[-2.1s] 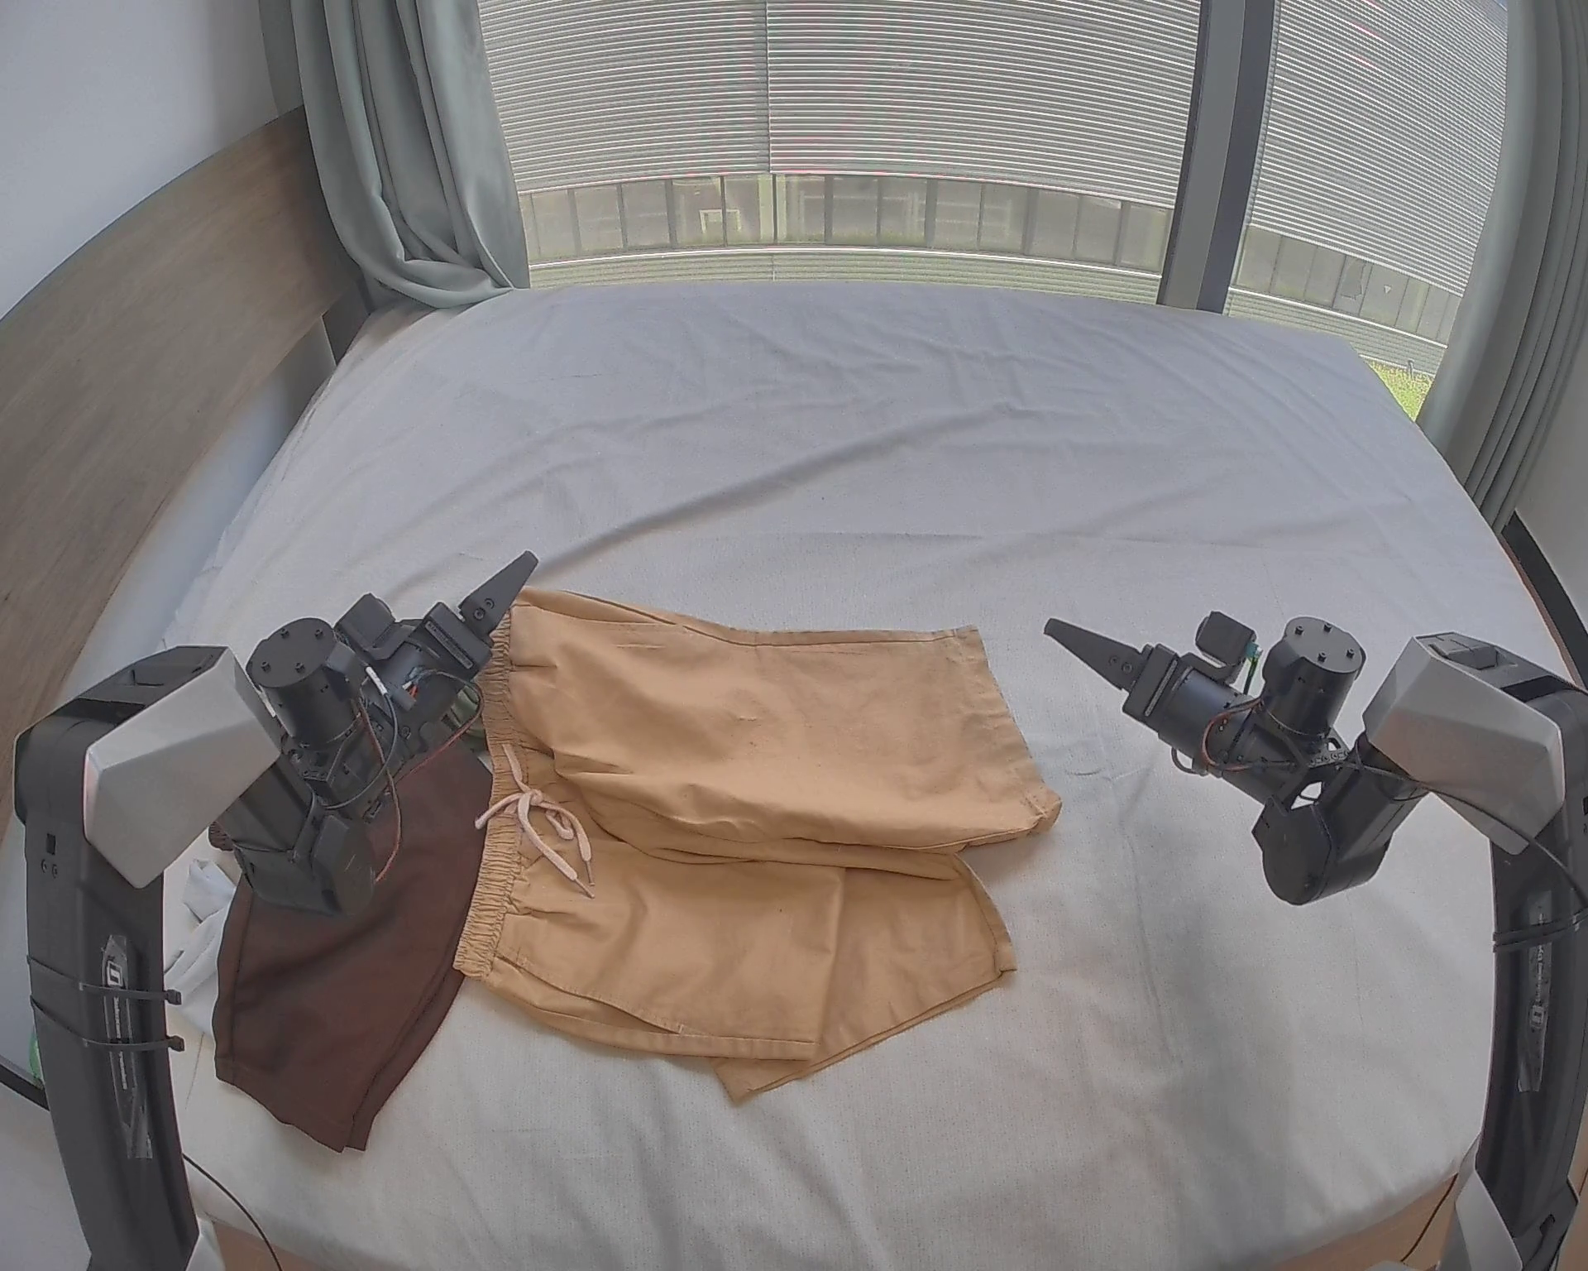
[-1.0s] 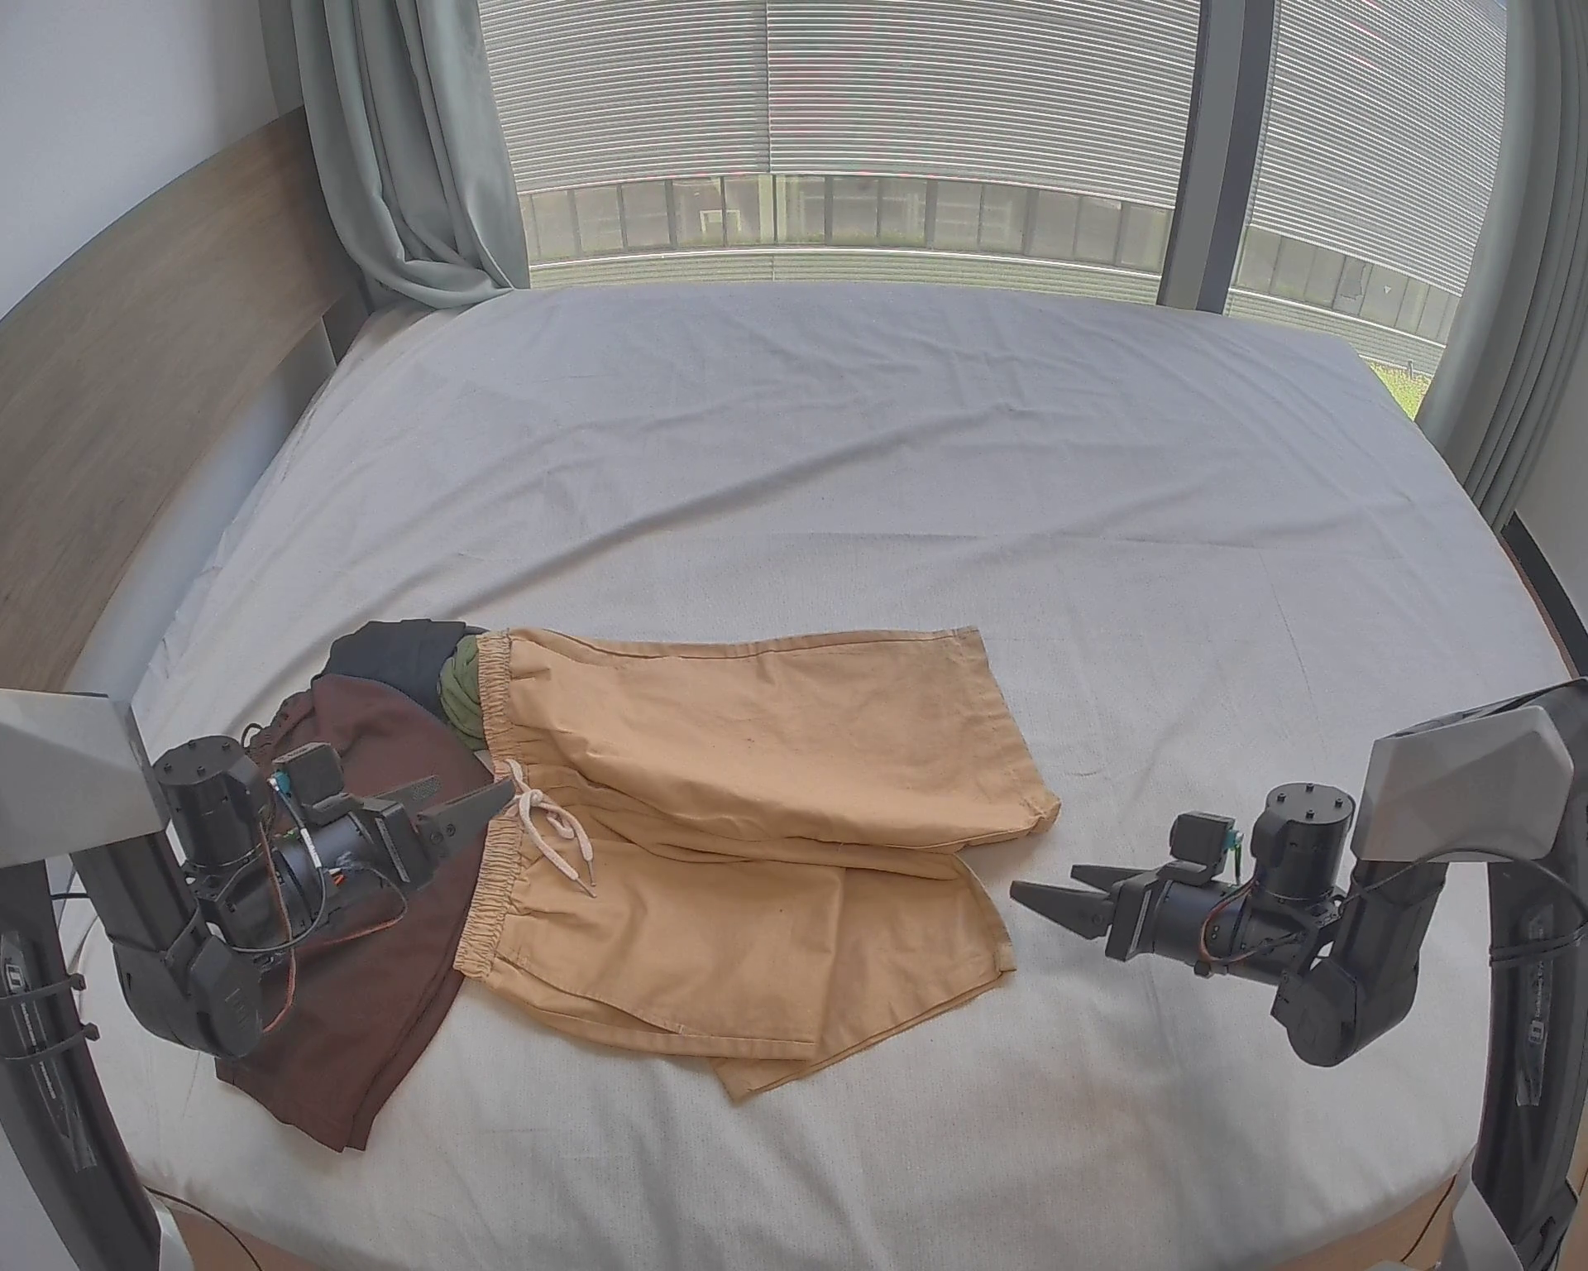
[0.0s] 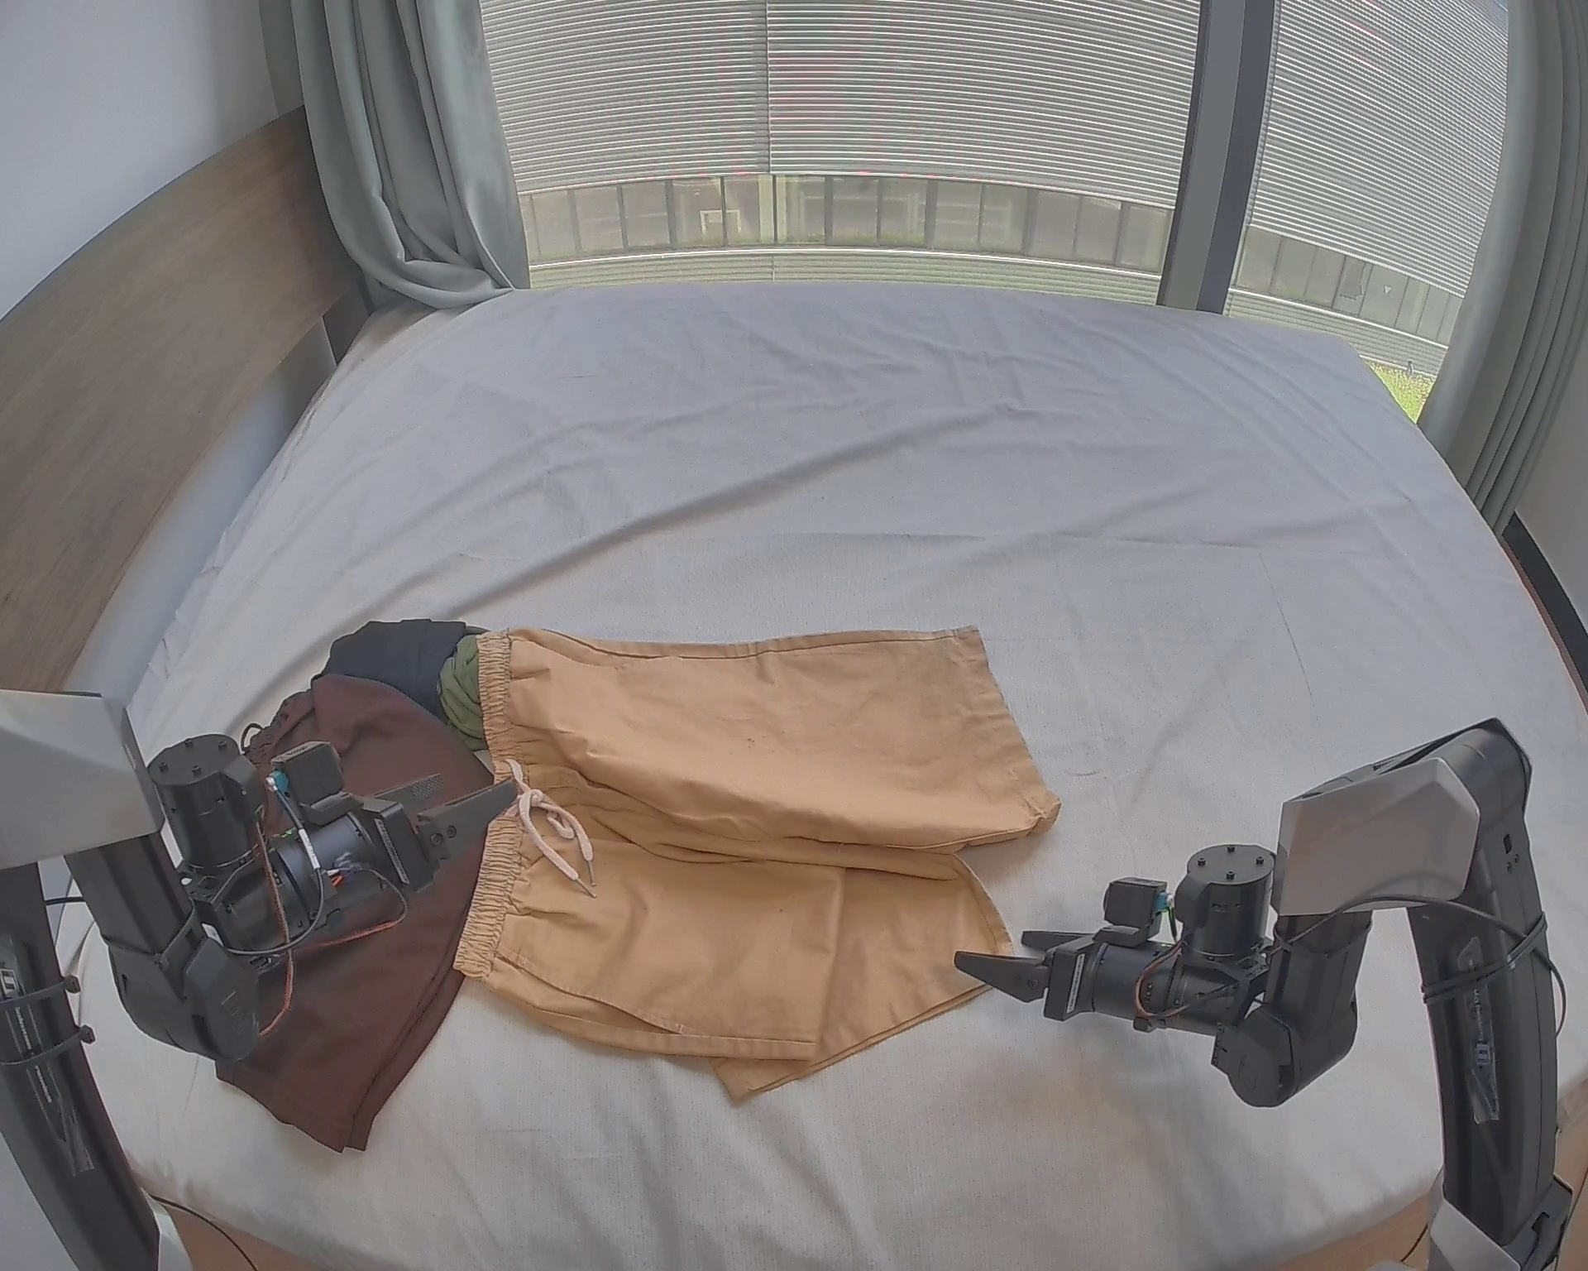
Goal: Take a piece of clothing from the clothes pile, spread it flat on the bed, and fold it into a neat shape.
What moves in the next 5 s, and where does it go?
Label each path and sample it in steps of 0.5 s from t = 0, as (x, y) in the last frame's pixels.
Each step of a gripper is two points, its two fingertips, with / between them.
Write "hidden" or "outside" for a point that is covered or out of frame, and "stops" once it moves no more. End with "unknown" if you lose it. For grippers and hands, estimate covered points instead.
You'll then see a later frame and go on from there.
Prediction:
robot's right gripper: (961, 951)/(1027, 933) (990, 948)/(995, 947) (1046, 870)/(1050, 870) (1047, 836)/(1056, 836) (995, 900)/(1065, 890) (947, 939)/(1015, 928) (936, 957)/(1000, 944) (980, 943)/(984, 943) (1043, 932)/(1047, 932) (999, 944)/(1049, 937) (934, 971)/(1001, 955)

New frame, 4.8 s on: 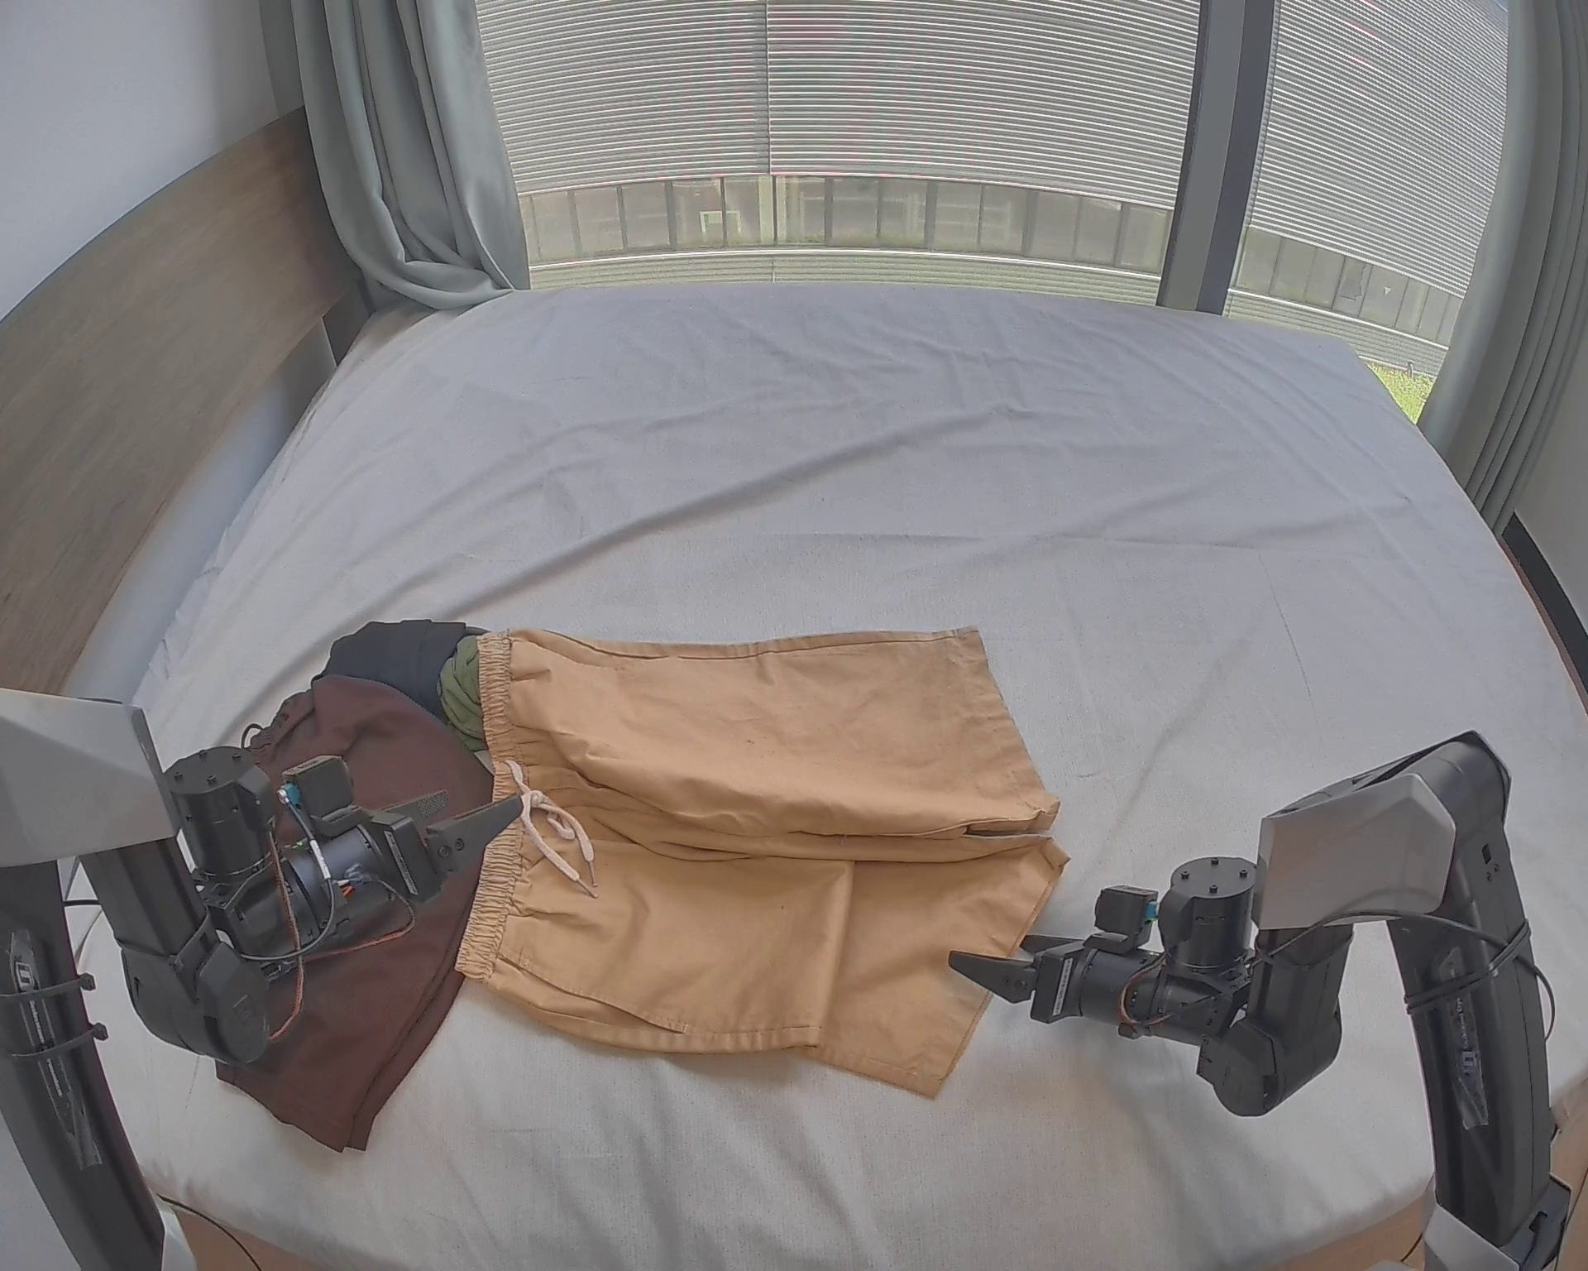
robot's left gripper: (443, 794)/(513, 800) (442, 792)/(512, 798) (442, 792)/(512, 798) (442, 792)/(512, 798) (444, 797)/(513, 803) (448, 823)/(516, 829) (435, 882)/(501, 885) (450, 939)/(516, 941) (469, 955)/(535, 959) (497, 954)/(503, 954) (498, 953)/(503, 954)
robot's right gripper: (950, 961)/(1020, 946) (932, 974)/(997, 958) (968, 961)/(971, 960) (996, 954)/(999, 953) (1039, 964)/(1042, 963) (1043, 961)/(1064, 957) (1033, 922)/(1102, 908) (1035, 910)/(1105, 895) (1033, 912)/(1102, 896) (1030, 961)/(1101, 938) (1005, 1064)/(1076, 1036)

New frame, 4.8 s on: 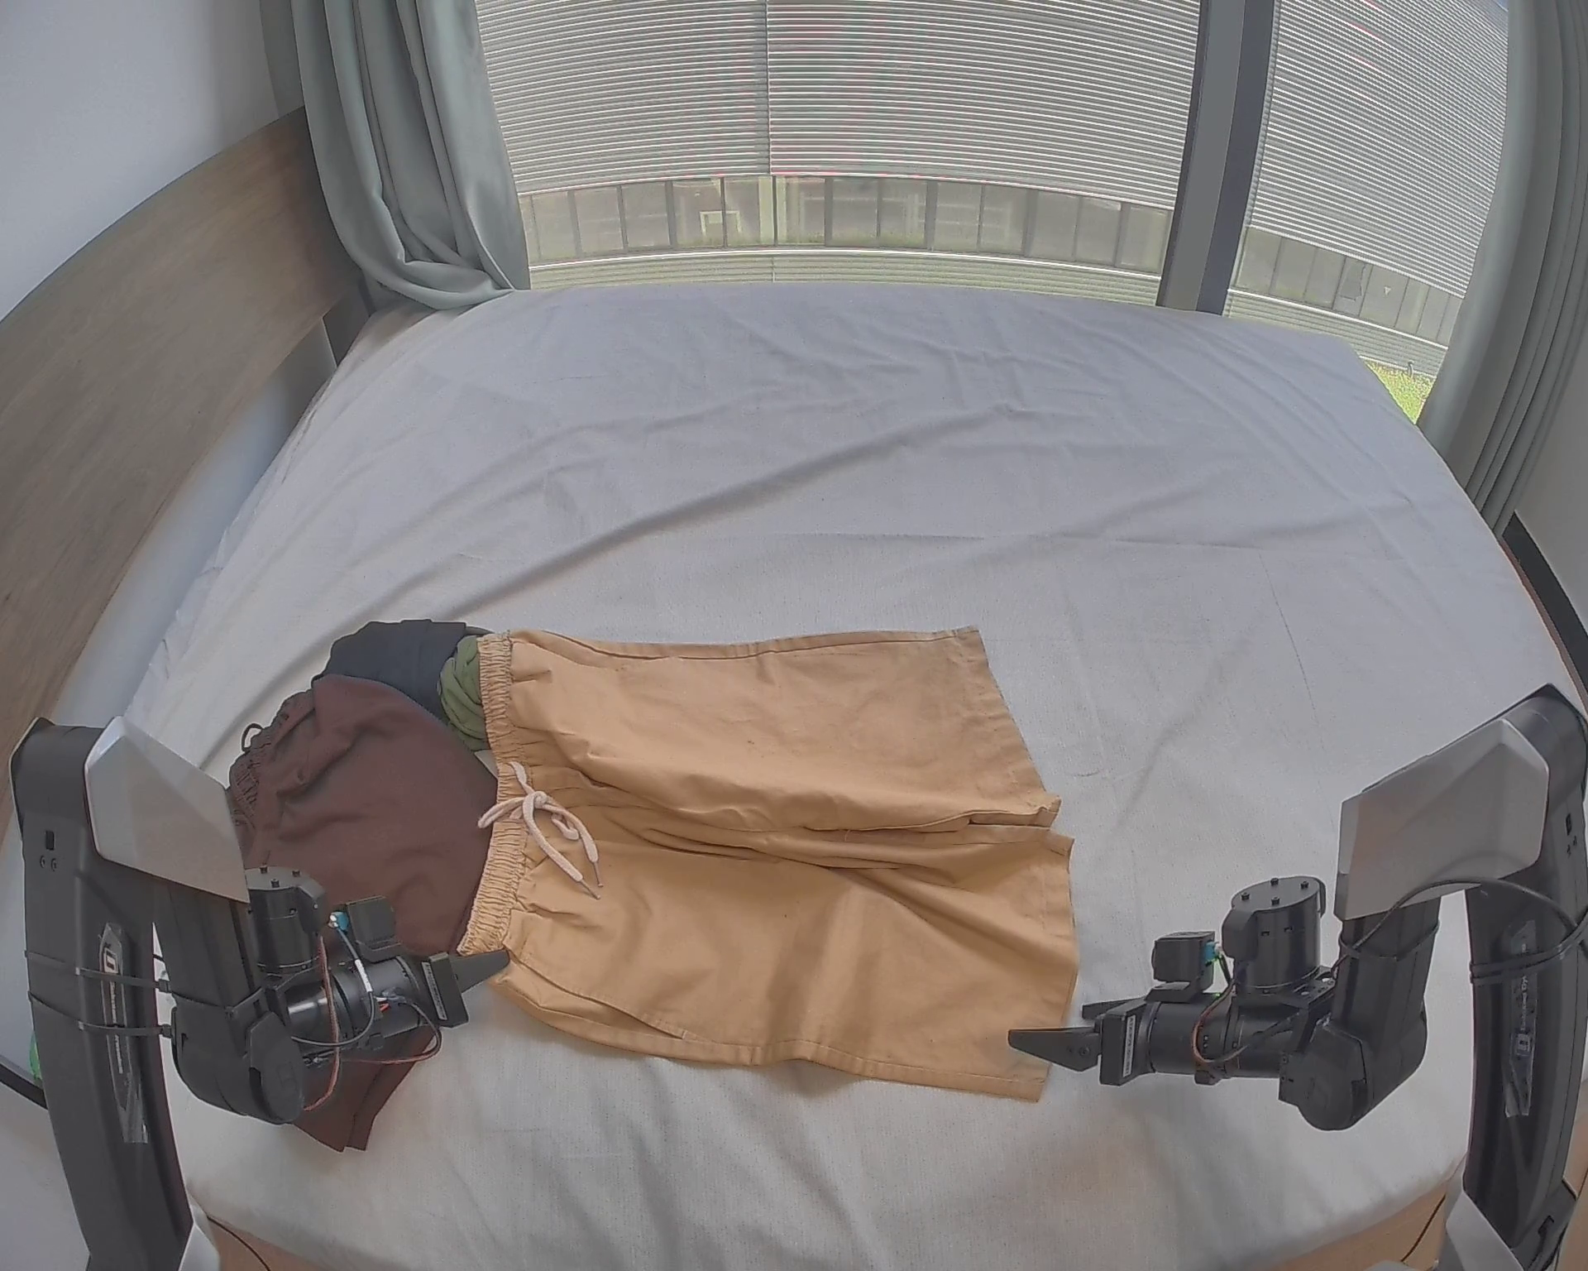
tan drawstring shorts: (774, 854) (775, 854) (776, 854) (777, 854) (776, 874) (775, 894) stops
robot's left gripper: (498, 954)/(503, 954) (498, 952)/(503, 952) (498, 951)/(503, 951) (497, 950)/(502, 950) (497, 966)/(502, 967) (481, 1051)/(485, 1052) (487, 1061)/(491, 1062) (487, 1063)/(492, 1064) (487, 1064)/(491, 1065) (477, 1070)/(481, 1072) (476, 1038)/(480, 1040)
robot's right gripper: (1013, 1039)/(1086, 1013) (993, 1087)/(1062, 1059) (975, 1093)/(1043, 1064) (1009, 1080)/(1013, 1079) (1029, 1096)/(1033, 1095) (1064, 1121)/(1068, 1119) (1041, 1130)/(1094, 1106) (1028, 1131)/(1099, 1099) (1062, 1115)/(1066, 1113) (1072, 1130)/(1076, 1128) (1075, 1060)/(1078, 1059)

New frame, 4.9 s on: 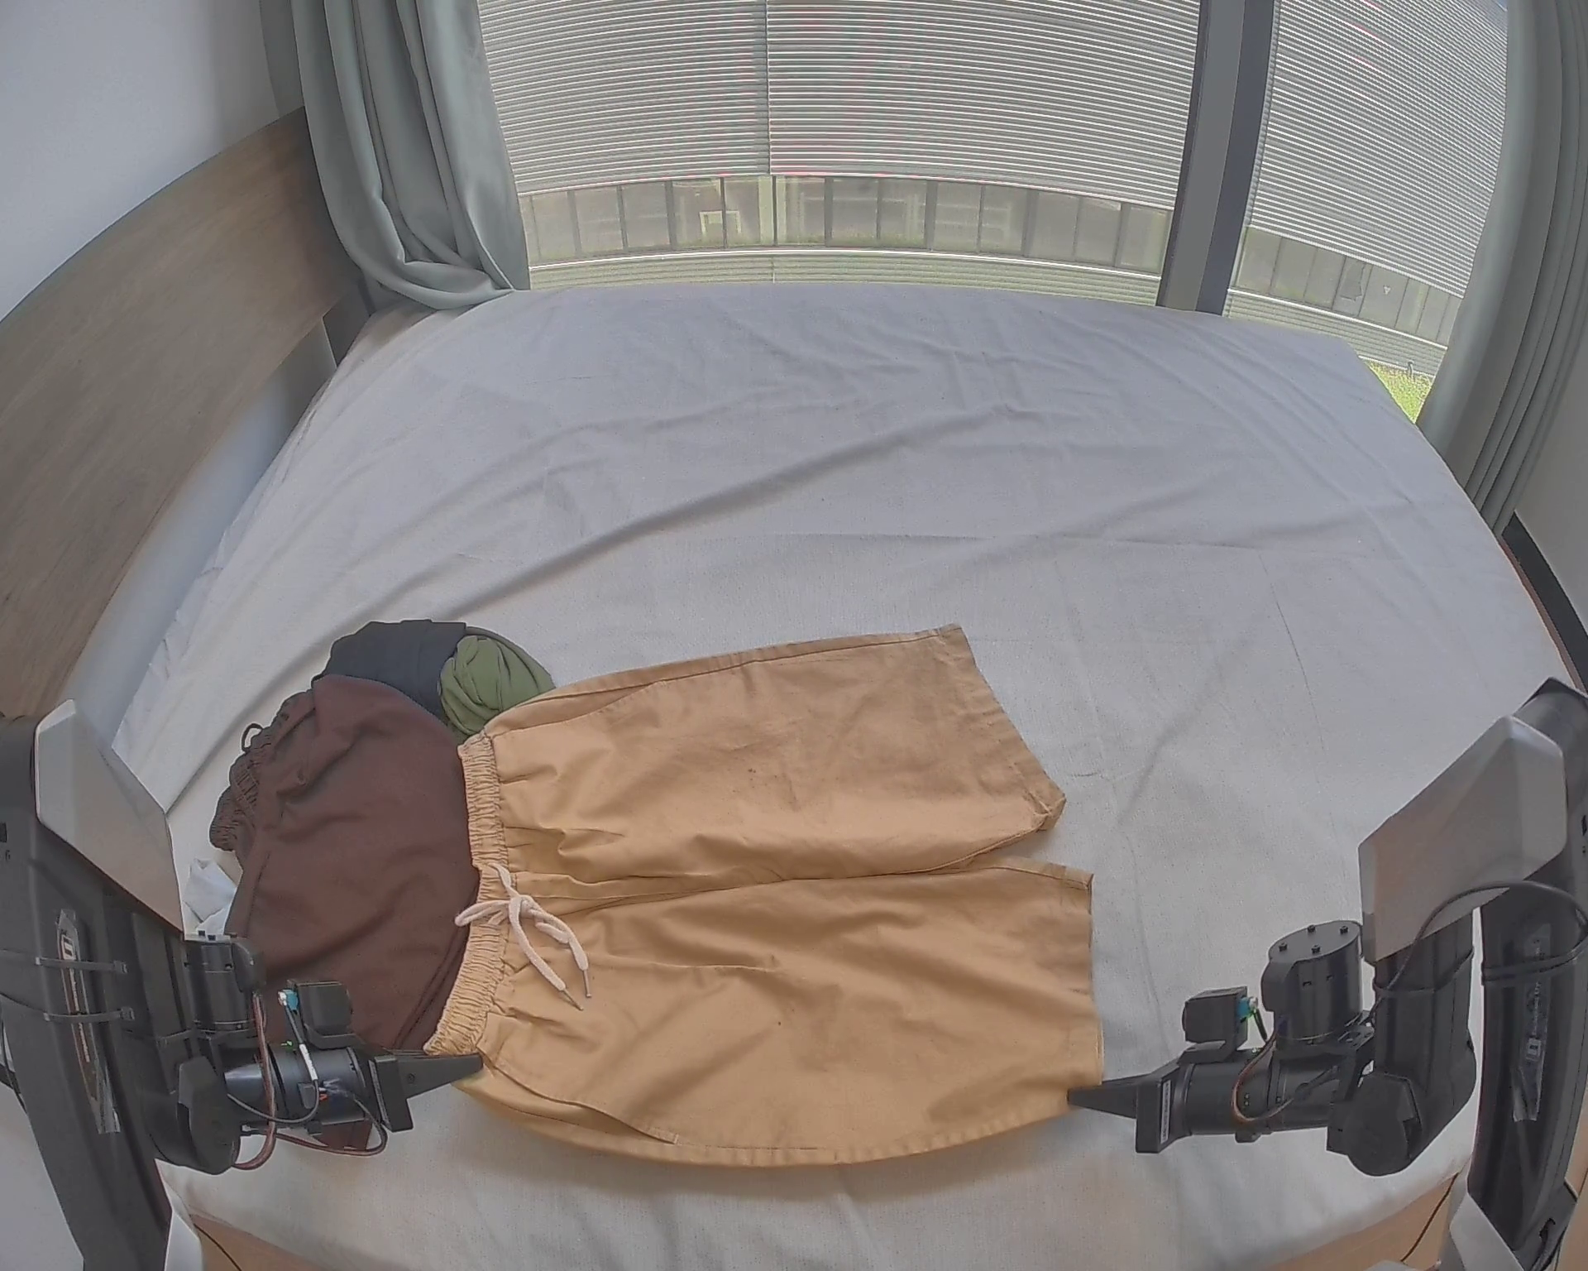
tan drawstring shorts: (772, 906) (768, 881) (766, 857) (773, 835) (780, 813) (784, 795) (786, 780) (785, 771) (784, 762) stops
robot's left gripper: (473, 1054)/(477, 1056) (475, 977)/(479, 979) (474, 954)/(478, 956) (467, 895)/(470, 894) (461, 818)/(465, 816) (462, 807)/(466, 805) (458, 802)/(462, 800) (451, 789)/(456, 786) (444, 770)/(448, 767) (448, 754)/(452, 751) (451, 749)/(455, 746)
robot's right gripper: (1074, 1082)/(1078, 1080) (1072, 978)/(1076, 976) (1070, 938)/(1074, 936) (1069, 838)/(1072, 837) (1073, 771)/(1077, 771) (1076, 726)/(1080, 727) (1065, 655)/(1068, 655) (1056, 614)/(1060, 616) (1045, 584)/(1049, 586) (1023, 594)/(1027, 596) (1005, 605)/(1008, 606)

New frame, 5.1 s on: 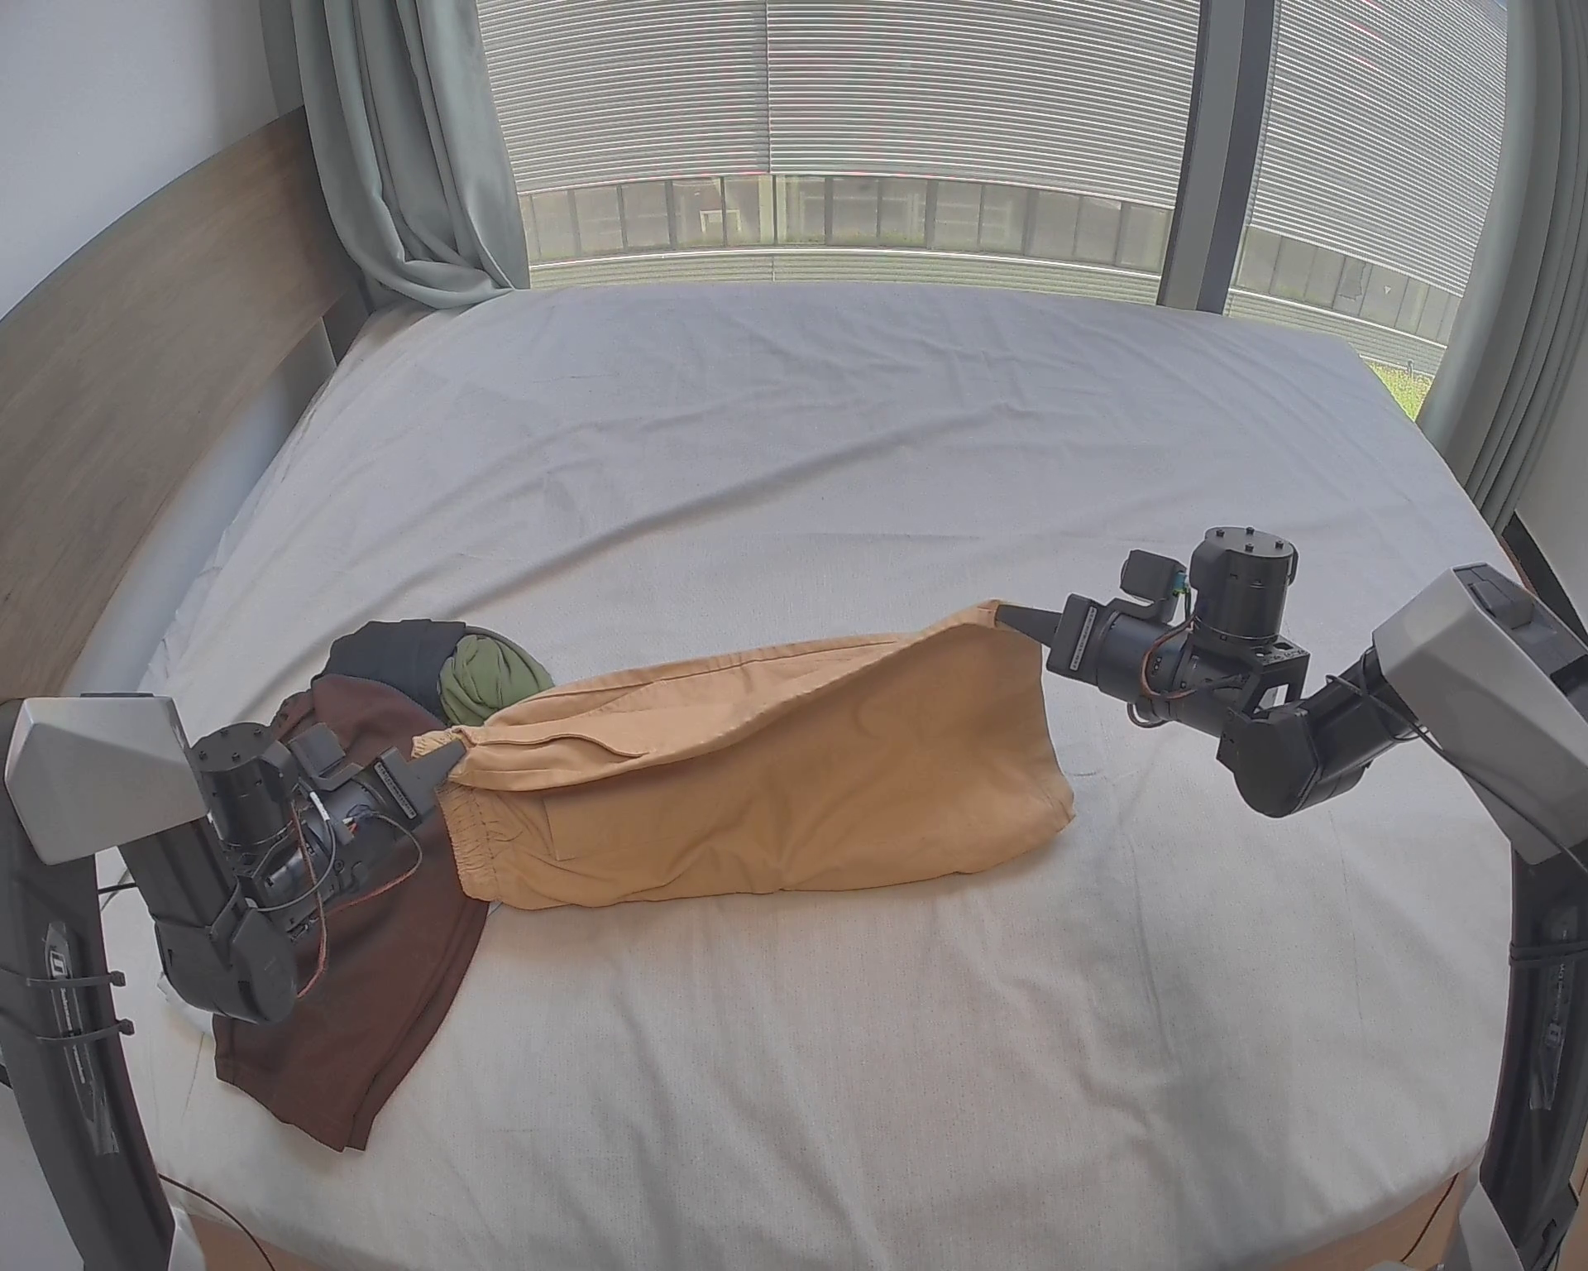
robot's left gripper: (452, 748)/(456, 745) (457, 744)/(461, 741) (448, 754)/(475, 733) (405, 747)/(456, 704) (406, 744)/(457, 701) (425, 743)/(484, 708) (430, 751)/(506, 745) (432, 757)/(508, 751) stops
robot's right gripper: (1003, 609)/(1007, 611) (1001, 618)/(1004, 619) (991, 611)/(1022, 621) (991, 612)/(1057, 633) (1002, 669)/(1070, 682) (980, 735)/(1051, 745) (960, 809)/(1036, 816) (949, 851)/(1025, 858) (890, 843)/(967, 854) (867, 824)/(939, 845) (872, 811)/(936, 833)

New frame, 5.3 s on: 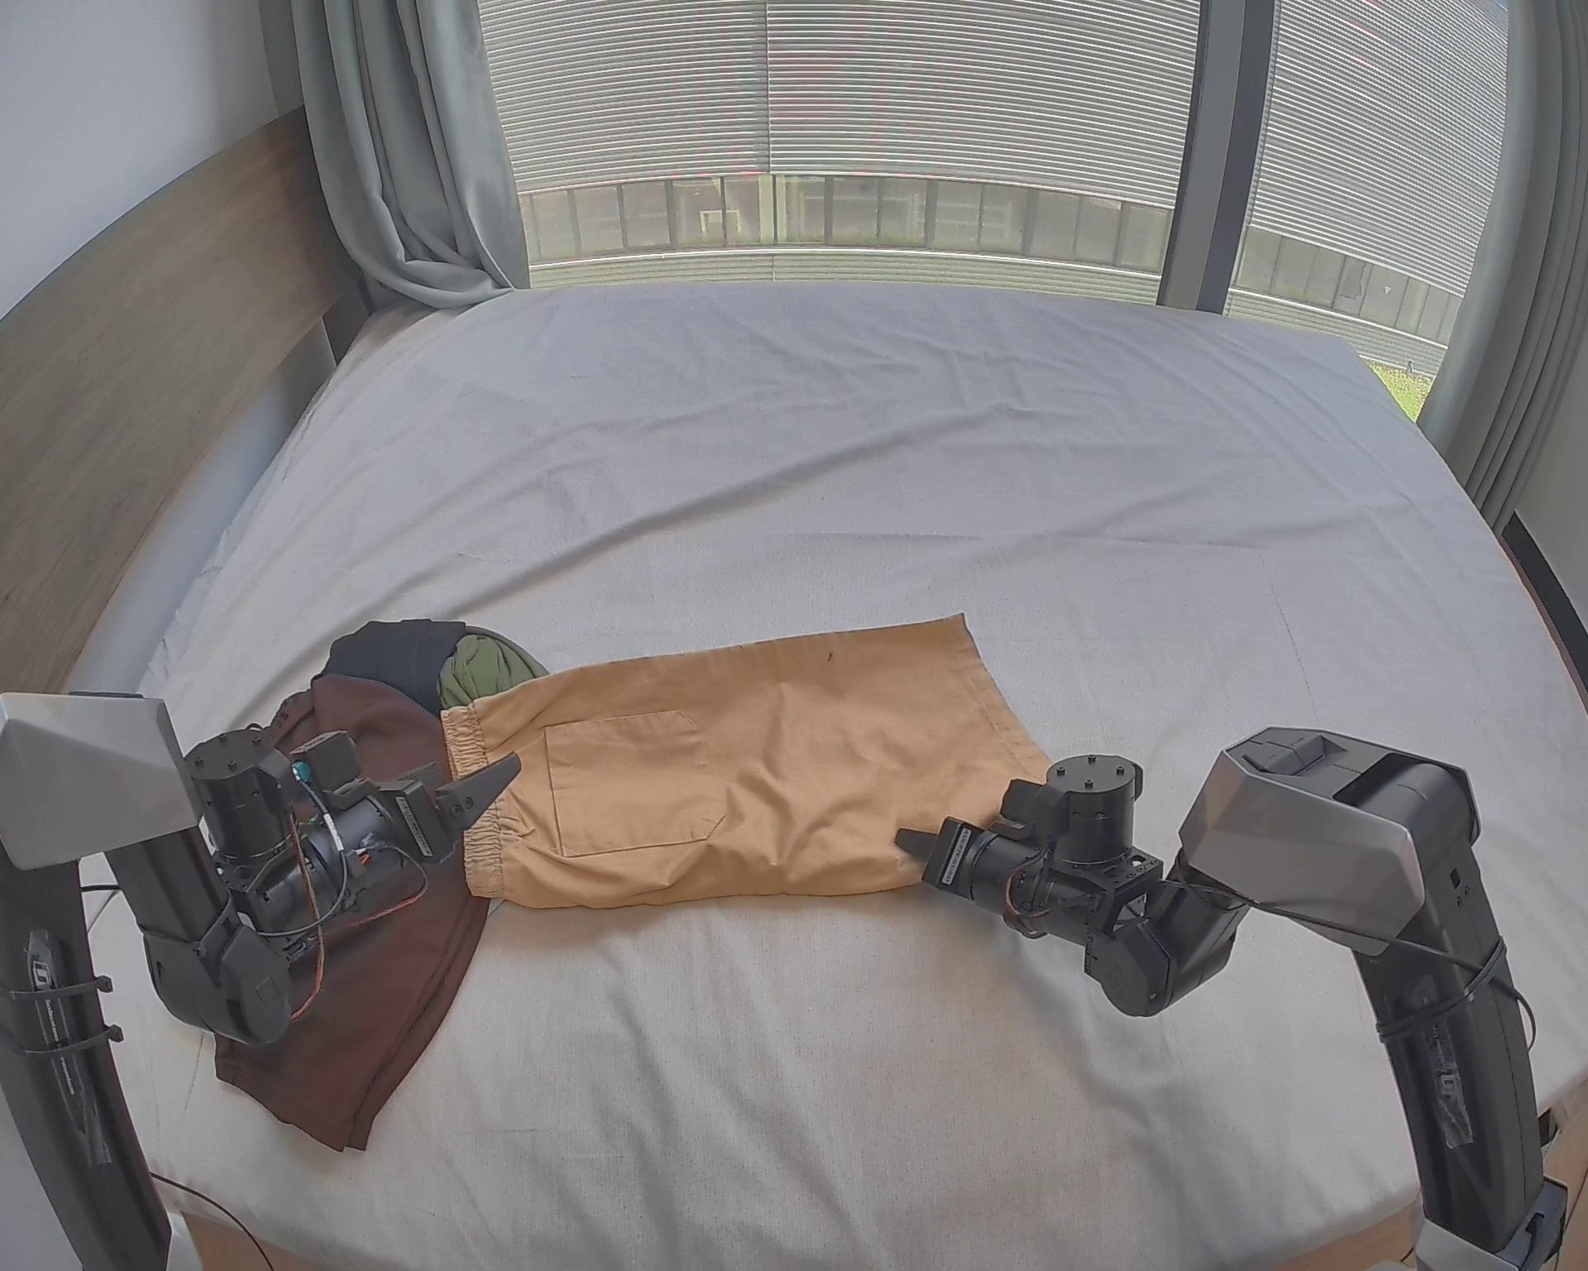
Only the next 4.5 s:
tan drawstring shorts: (759, 770) (799, 809) (839, 848) (871, 879) stops
robot's left gripper: (435, 766)/(510, 760) (441, 782)/(515, 777) (466, 797)/(538, 797) (511, 849)/(577, 857) (536, 904)/(599, 915) (570, 939)/(631, 939) (580, 939)/(645, 939) (589, 929)/(657, 928) (593, 924)/(648, 918) (606, 925)/(615, 923)
robot's right gripper: (905, 831)/(910, 833) (953, 851)/(958, 853) (1037, 941)/(1042, 941) (1006, 963)/(1074, 963) (979, 1020)/(1062, 993) (932, 1017)/(1011, 981) (973, 1016)/(1044, 978) (1003, 1036)/(1070, 987) (1000, 1027)/(1067, 979) (1003, 1013)/(1071, 971)

